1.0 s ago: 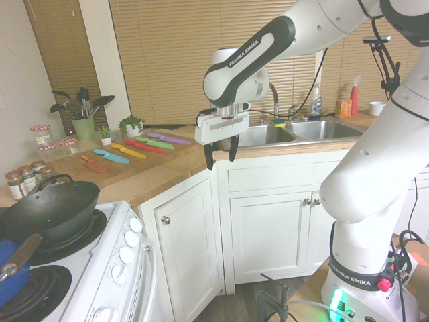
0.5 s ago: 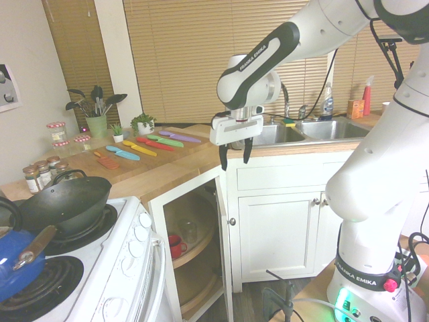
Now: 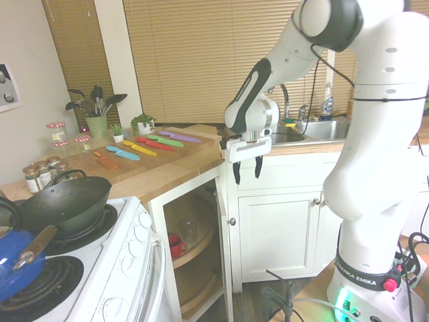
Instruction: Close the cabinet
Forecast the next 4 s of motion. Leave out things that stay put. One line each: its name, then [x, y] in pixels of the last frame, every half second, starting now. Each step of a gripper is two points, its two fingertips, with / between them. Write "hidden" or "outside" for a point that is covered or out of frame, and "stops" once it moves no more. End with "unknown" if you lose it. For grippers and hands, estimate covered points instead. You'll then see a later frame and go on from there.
white cabinet door with metal knob: [225, 252] [225, 252] [225, 252] [225, 252] [225, 252] [225, 252] [225, 252] [220, 253] [207, 252]
robot gripper: [238, 184]/[257, 178] [236, 200]/[254, 195] [235, 207]/[251, 200] [235, 209]/[251, 200] [237, 207]/[246, 201] [237, 206]/[242, 204] [234, 208]/[237, 206] [221, 212]/[224, 210] [198, 211]/[202, 209]

